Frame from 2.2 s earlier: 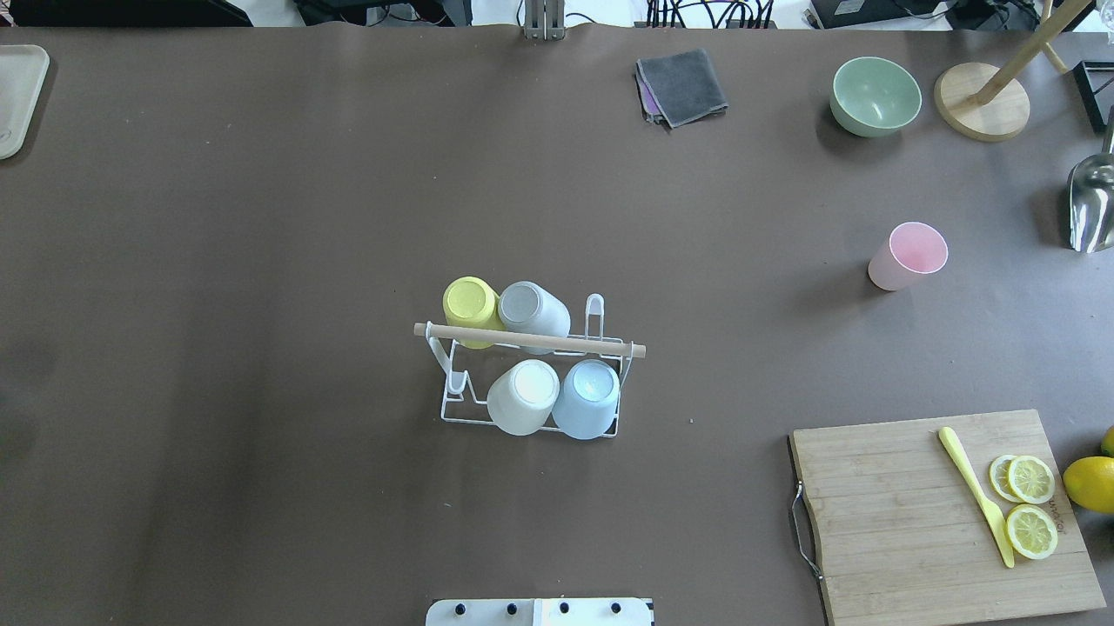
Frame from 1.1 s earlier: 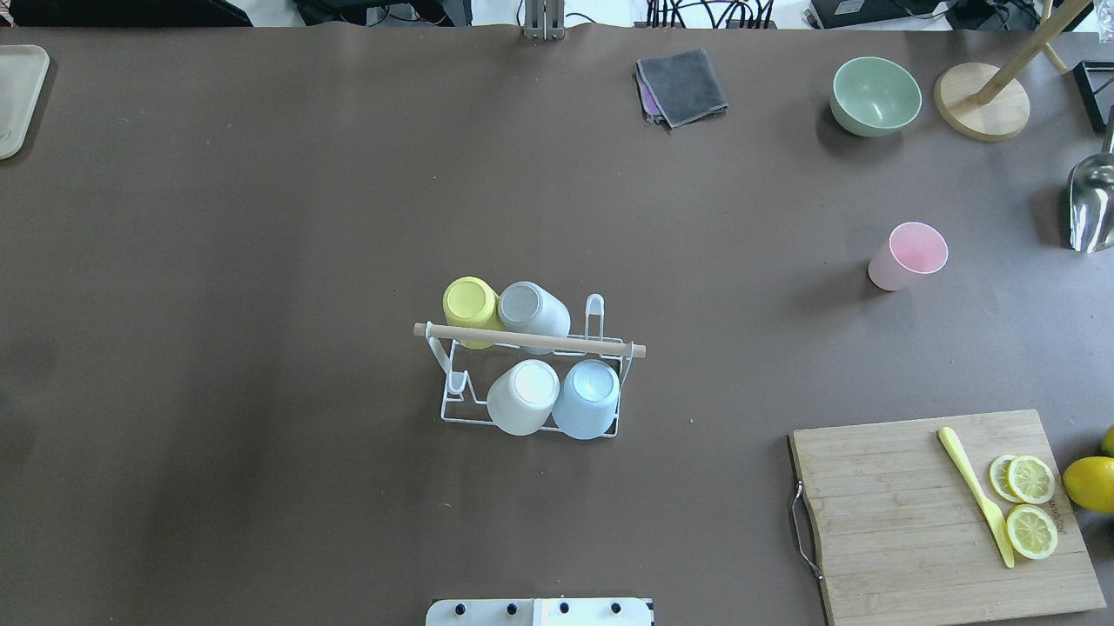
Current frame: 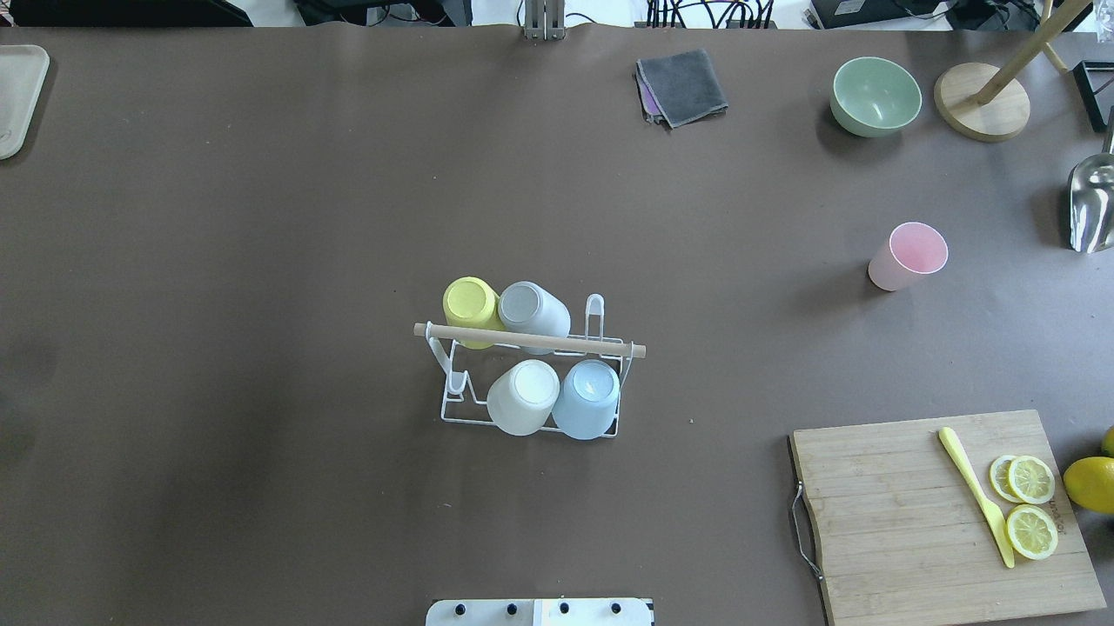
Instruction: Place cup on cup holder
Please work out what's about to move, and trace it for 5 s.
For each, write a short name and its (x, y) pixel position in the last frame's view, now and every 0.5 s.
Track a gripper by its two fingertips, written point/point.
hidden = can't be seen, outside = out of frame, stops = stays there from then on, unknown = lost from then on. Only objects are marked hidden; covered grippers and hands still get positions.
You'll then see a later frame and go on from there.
right gripper: outside outside (1043, 249)/(1096, 244) (1001, 206)/(1056, 205) (961, 192)/(1013, 181) (919, 191)/(972, 165) (896, 196)/(949, 159) (877, 212)/(927, 172) (870, 225)/(916, 185) (865, 237)/(908, 199) (860, 249)/(900, 212)

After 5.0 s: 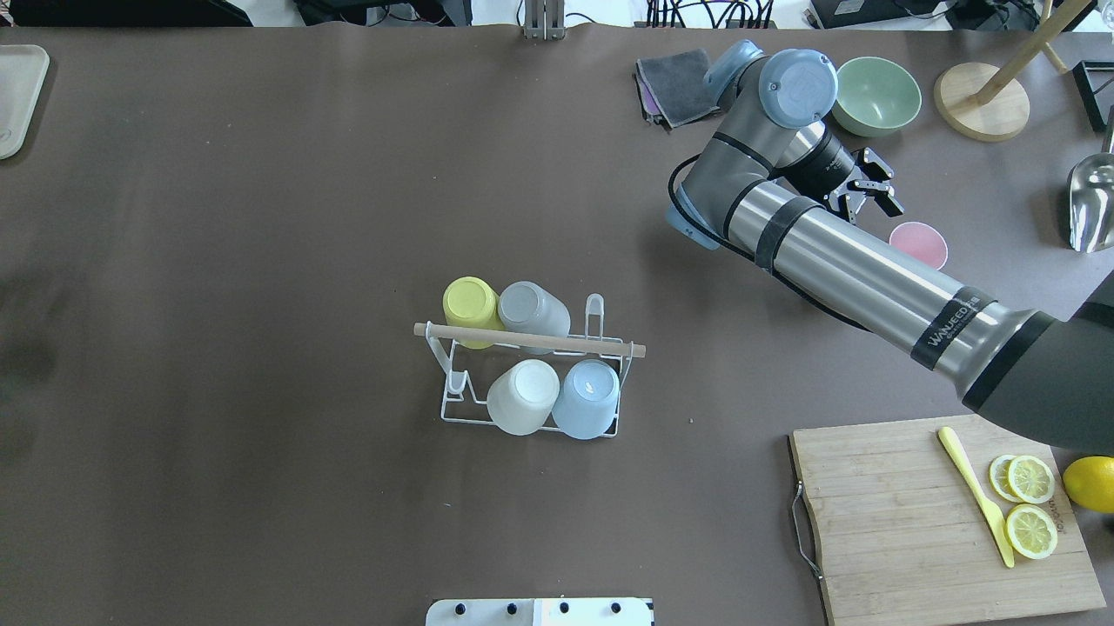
right gripper: (860, 249)/(900, 212) (862, 256)/(899, 217) (867, 256)/(905, 216) (876, 261)/(908, 217) (885, 266)/(911, 217) (890, 266)/(915, 217) (895, 266)/(919, 216) (899, 264)/(924, 215) (900, 263)/(928, 217) stops

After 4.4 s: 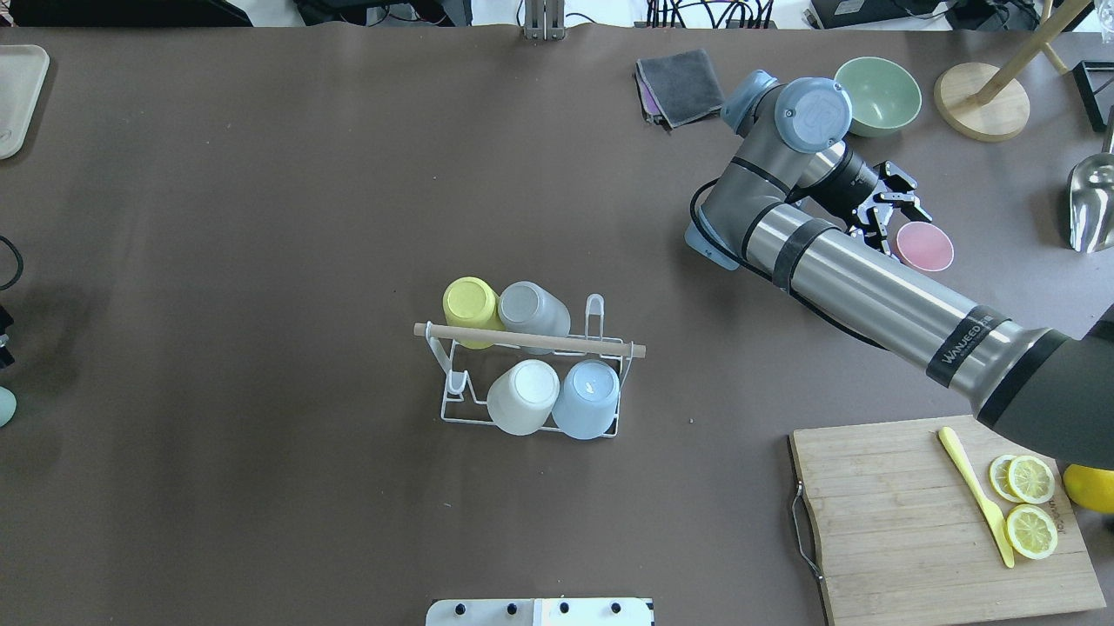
pink cup: (916, 254) (919, 252) (922, 249) (928, 226) hidden (837, 193) (811, 177) (775, 157) (715, 160) (672, 182) (643, 192)
mint green cup: (0, 405) (1, 407) (2, 408) (4, 414) (5, 417) (8, 420) (5, 400) (0, 376) hidden hidden hidden
left gripper: outside outside (21, 383)/(0, 393) (21, 398)/(0, 405) (29, 406)/(0, 413) (31, 414)/(0, 419) outside outside outside outside outside
right gripper: (898, 264)/(931, 223) (902, 262)/(933, 220) (906, 260)/(934, 218) (911, 230)/(935, 191) (894, 216)/(915, 181) (848, 206)/(861, 172) (814, 189)/(823, 156) (782, 171)/(790, 139) (722, 179)/(732, 143) (677, 205)/(686, 164) (644, 221)/(655, 175)

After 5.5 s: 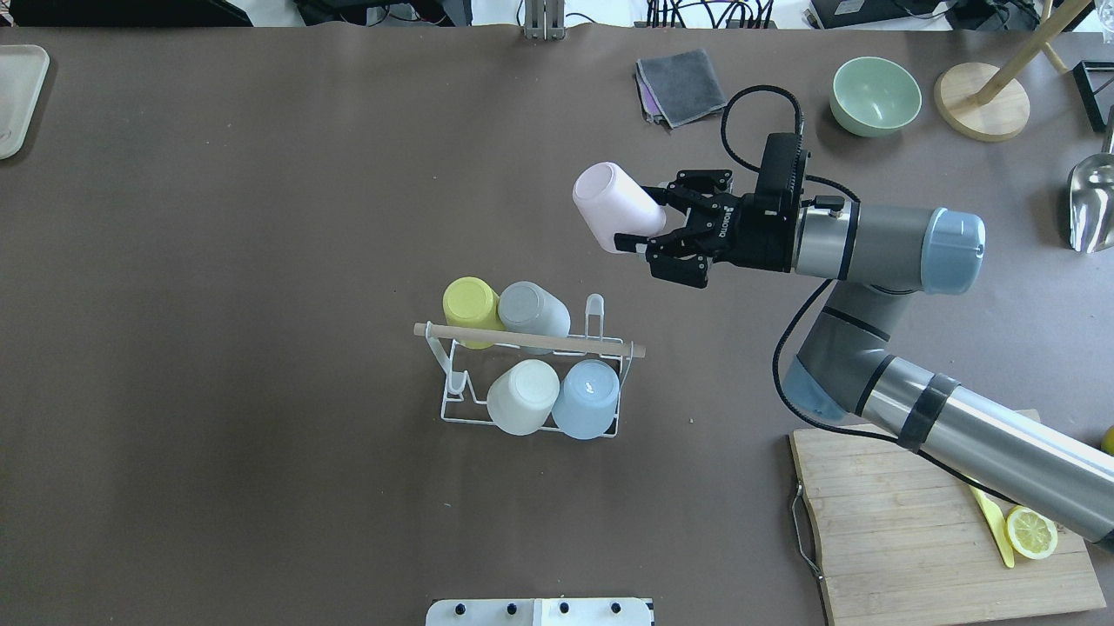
pink cup: (618, 207) (615, 213) (612, 209) (606, 218) (593, 243) (586, 258) (583, 268) (584, 277) (593, 291) (603, 314) (606, 330)
mint green cup: hidden hidden hidden hidden hidden hidden (77, 187) (152, 286) (197, 328) (231, 344) (242, 344)
left gripper: outside outside outside outside outside outside (81, 193)/(61, 149) (153, 299)/(141, 245) (202, 346)/(186, 284) (243, 366)/(220, 296) (255, 369)/(234, 295)
right gripper: (614, 240)/(630, 191) (611, 249)/(633, 198) (609, 247)/(630, 193) (602, 255)/(623, 199) (591, 277)/(609, 221) (587, 291)/(600, 236) (585, 302)/(597, 246) (586, 310)/(596, 254) (593, 319)/(602, 257) (601, 328)/(610, 257) (616, 311)/(622, 242)

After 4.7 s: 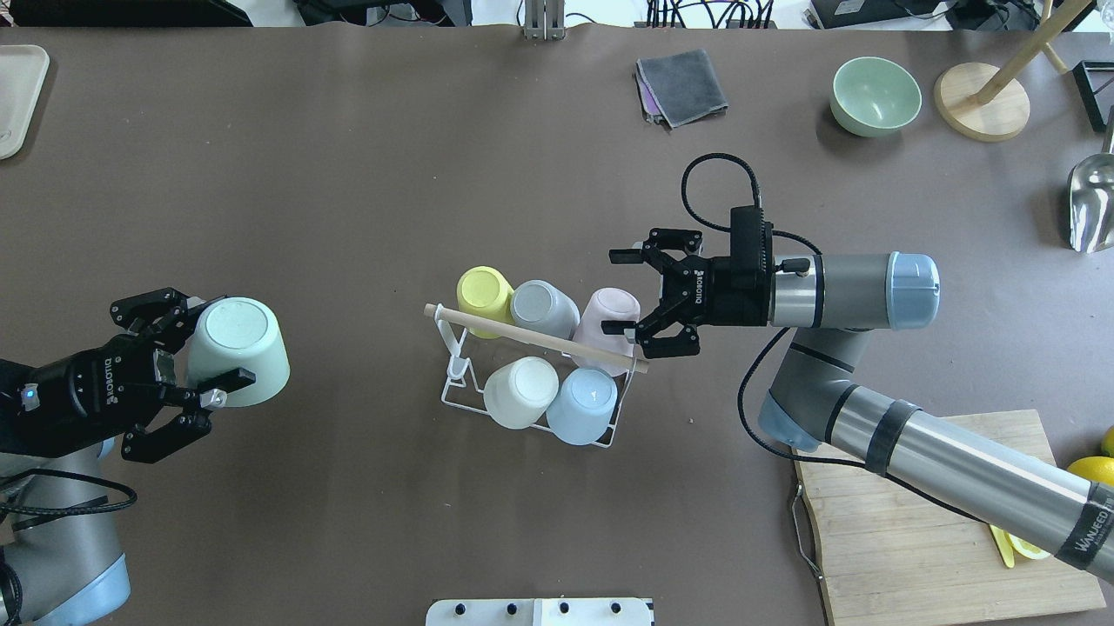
mint green cup: (239, 351) (245, 339) (323, 283) (399, 275) (428, 333) (438, 337) (449, 341) (454, 345) (454, 352) (455, 364) (456, 378)
left gripper: (251, 376)/(230, 303) (259, 365)/(238, 290) (344, 306)/(316, 235) (423, 297)/(403, 229) (449, 362)/(440, 291) (459, 366)/(450, 297) (470, 371)/(461, 302) (475, 375)/(467, 307) (474, 382)/(466, 307) (454, 365)/(444, 286) (427, 339)/(414, 258)
right gripper: (602, 325)/(611, 256) (626, 302)/(630, 234) (663, 263)/(670, 209) (733, 216)/(750, 180) (797, 173)/(811, 154) (895, 178)/(908, 159) (992, 184)/(1004, 165) outside outside outside outside

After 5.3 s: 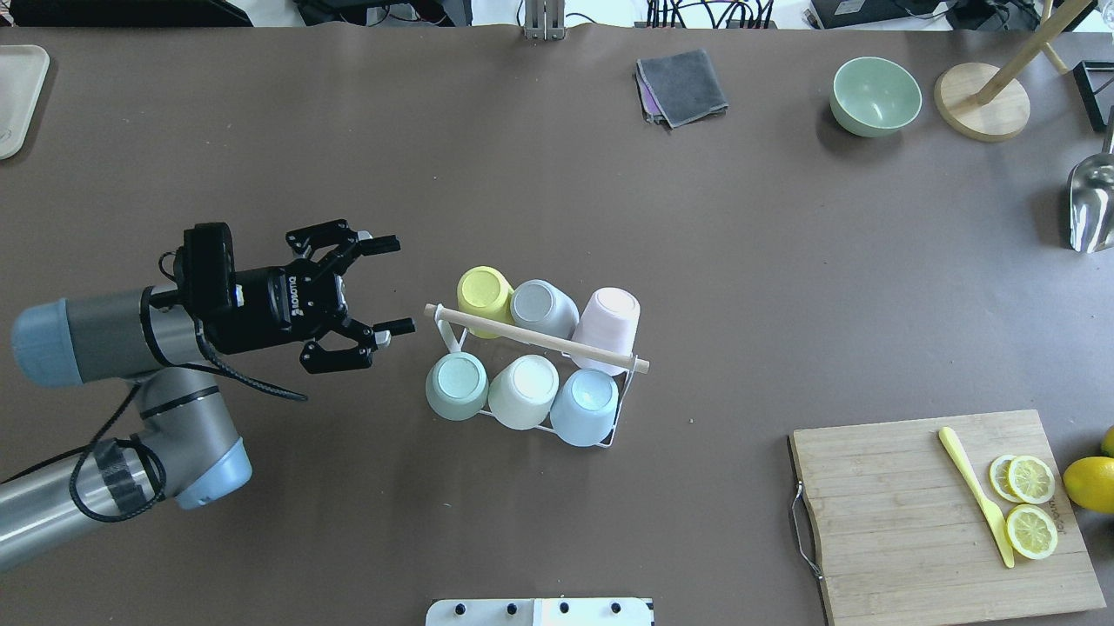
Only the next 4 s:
left gripper: (413, 325)/(399, 243) (317, 207)/(304, 195) (161, 168)/(152, 152) outside outside outside outside outside outside

